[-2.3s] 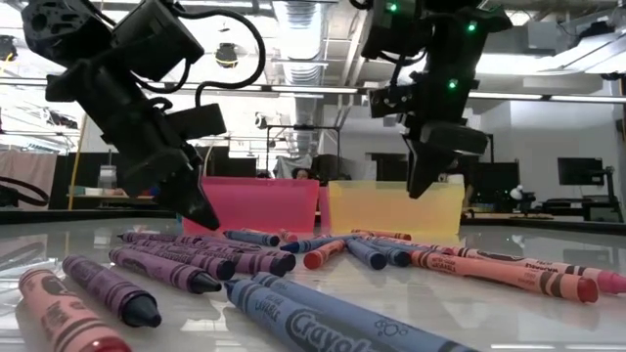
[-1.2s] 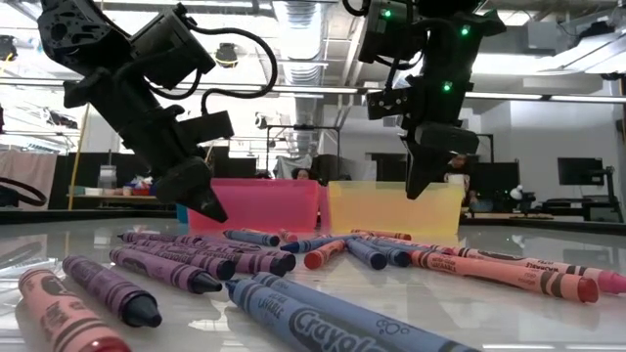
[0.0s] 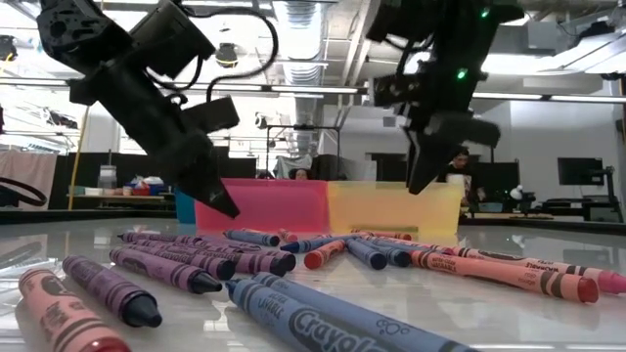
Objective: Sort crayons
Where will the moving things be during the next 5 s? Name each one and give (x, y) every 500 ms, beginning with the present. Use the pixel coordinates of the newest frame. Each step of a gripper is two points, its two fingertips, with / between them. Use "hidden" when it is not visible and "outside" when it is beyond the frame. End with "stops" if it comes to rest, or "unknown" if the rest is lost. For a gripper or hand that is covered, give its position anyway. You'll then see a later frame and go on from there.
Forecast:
red crayon: (381, 235) (381, 235) (383, 235) (389, 235) (389, 235) (352, 194) (314, 153) (293, 132) (282, 131) (275, 138) hidden
robot's left gripper: (234, 218)/(234, 218) (239, 111)/(239, 111) (220, 51)/(220, 51) (213, 62)/(213, 62) (210, 67)/(210, 67) (209, 73)/(209, 73) (209, 72)/(209, 72) (210, 72)/(210, 72) (210, 73)/(210, 73) (207, 76)/(207, 76) (206, 82)/(206, 82)
robot's right gripper: (410, 203)/(407, 198) (391, 168)/(393, 168) (379, 232)/(385, 228) (385, 253)/(391, 247) (399, 262)/(400, 261) (401, 240)/(401, 240) (332, 160)/(332, 160) (301, 142)/(301, 142) (293, 137)/(293, 137) (284, 151)/(284, 151) (281, 191)/(281, 191)

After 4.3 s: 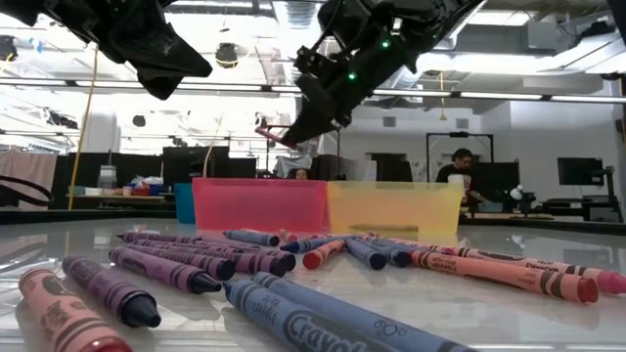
robot's left gripper: (210, 72)/(210, 72) (208, 80)/(208, 80) (206, 83)/(206, 83) (206, 83)/(206, 83) (206, 83)/(206, 83) (205, 85)/(204, 85) (204, 86)/(204, 86) (207, 81)/(207, 81) (210, 83)/(210, 83) stops
robot's right gripper: (282, 144)/(282, 144) (282, 180)/(282, 180) (283, 201)/(283, 201) (284, 203)/(286, 203) (286, 193)/(288, 193) (342, 118)/(342, 119) (441, 67)/(441, 69) (485, 105)/(488, 109) (510, 199)/(512, 202) (462, 203)/(463, 205) (443, 206)/(446, 208)

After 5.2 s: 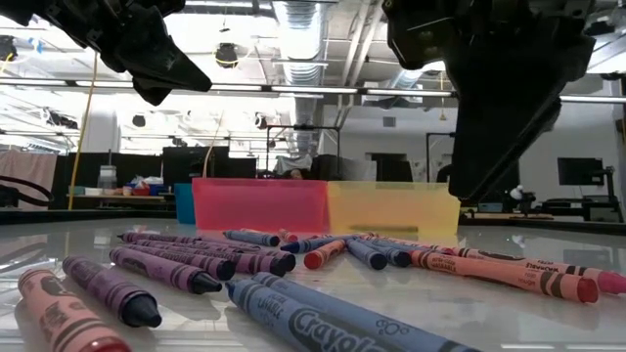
pink crayon: (542, 268) (542, 268) (542, 268) (548, 267) (545, 264) (502, 193) (417, 148) (381, 148) hidden hidden hidden
robot's left gripper: (210, 86)/(210, 86) (210, 86)/(210, 86) (210, 91)/(210, 91) (210, 102)/(210, 102) (210, 103)/(210, 103) (211, 102)/(211, 102) (211, 103)/(211, 103) (210, 104)/(210, 104) stops
robot's right gripper: (452, 207)/(456, 210) (474, 213)/(491, 221) (480, 259)/(498, 260) (488, 282)/(500, 279) (491, 279)/(492, 279) (485, 225)/(486, 225) (402, 149)/(402, 149) (371, 151)/(371, 151) (375, 185)/(375, 185) (383, 214)/(384, 214) (378, 215)/(380, 214)

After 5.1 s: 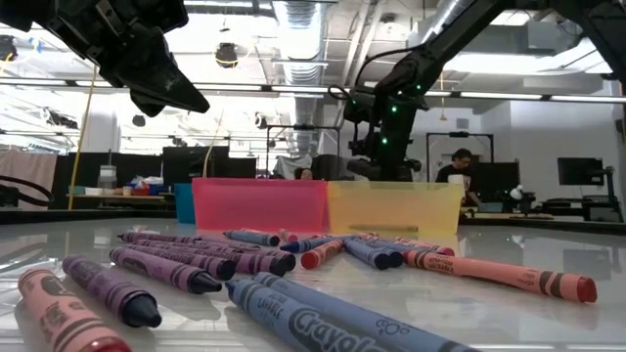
pink crayon: (288, 237) (288, 237) (288, 237) (288, 237) (288, 237) (288, 237) (288, 237) (288, 237) (293, 237) (294, 236) (308, 165)
robot's right gripper: (376, 215)/(379, 214) (371, 201)/(374, 201) (314, 143)/(316, 144) (297, 113)/(300, 117) (286, 148)/(292, 148) (285, 215)/(299, 212) (274, 220)/(299, 217) (272, 251)/(297, 245) (282, 251)/(289, 249) (286, 246)/(286, 246) (301, 191)/(301, 191)

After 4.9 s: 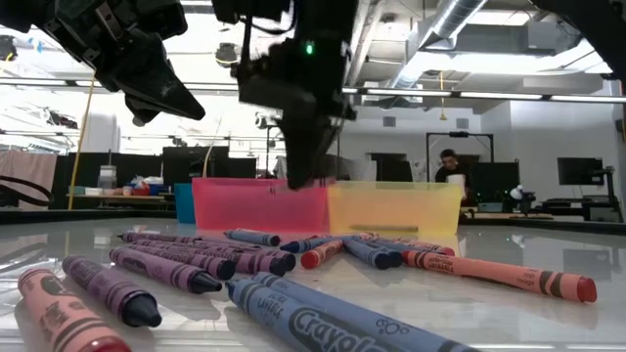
pink crayon: (301, 185) (336, 87) (375, 99) hidden hidden hidden hidden hidden hidden hidden hidden
robot's right gripper: (302, 204)/(303, 204) (328, 112)/(329, 112) (369, 94)/(369, 94) (374, 148)/(374, 148) (378, 194)/(379, 194) (381, 213)/(381, 213) (378, 218)/(380, 219) (373, 189)/(377, 189) (339, 113)/(340, 117) (322, 136)/(320, 138) (341, 231)/(330, 228)

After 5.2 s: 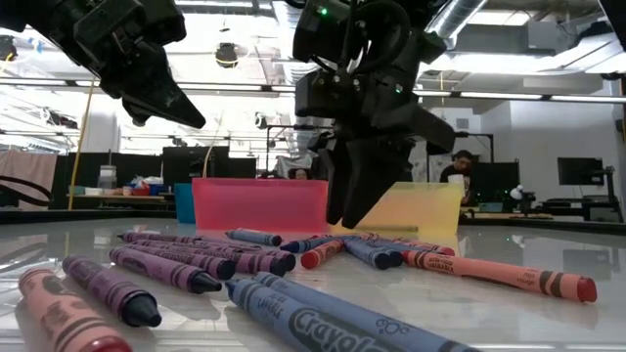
red crayon: (342, 238) (340, 238) (338, 238) (338, 238) (338, 238) (335, 238) (322, 214) (309, 190) (298, 180) (289, 179) (279, 178)
robot's right gripper: (341, 233)/(327, 229) (339, 238)/(327, 233) (340, 251)/(328, 243) (323, 220)/(312, 214) (335, 237)/(324, 230) (340, 256)/(330, 249) (343, 254)/(342, 254) (323, 226)/(323, 226) (286, 162)/(286, 162) (267, 157)/(267, 157) (275, 178)/(275, 178)

